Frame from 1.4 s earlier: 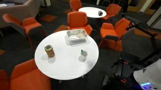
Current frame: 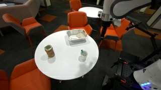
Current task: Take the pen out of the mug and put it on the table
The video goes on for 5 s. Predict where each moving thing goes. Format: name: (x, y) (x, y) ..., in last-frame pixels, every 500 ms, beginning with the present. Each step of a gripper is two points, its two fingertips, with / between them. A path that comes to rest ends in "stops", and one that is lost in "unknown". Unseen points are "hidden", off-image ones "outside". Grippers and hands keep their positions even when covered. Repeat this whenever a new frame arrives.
gripper: (103, 35)/(102, 39) (96, 44)/(94, 49) (91, 48)/(89, 53) (91, 48)/(89, 53) (91, 49)/(88, 54) (90, 49)/(88, 54) (89, 50)/(88, 55) (87, 52)/(86, 54) (85, 53)/(83, 55) (83, 54)/(83, 55) (83, 53)/(82, 54)

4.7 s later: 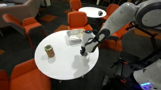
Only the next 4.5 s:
green marker pen: (83, 54) (85, 53) (83, 57) (77, 61) (73, 62) (72, 62) stops
gripper: (83, 54)/(82, 55) (85, 52)/(85, 53) (83, 55)/(83, 56) (77, 61)/(77, 62) (74, 61)/(73, 62) (72, 58)/(71, 61) (72, 51)/(69, 57) (75, 48)/(73, 54) (79, 46)/(77, 52) (81, 47)/(79, 53)

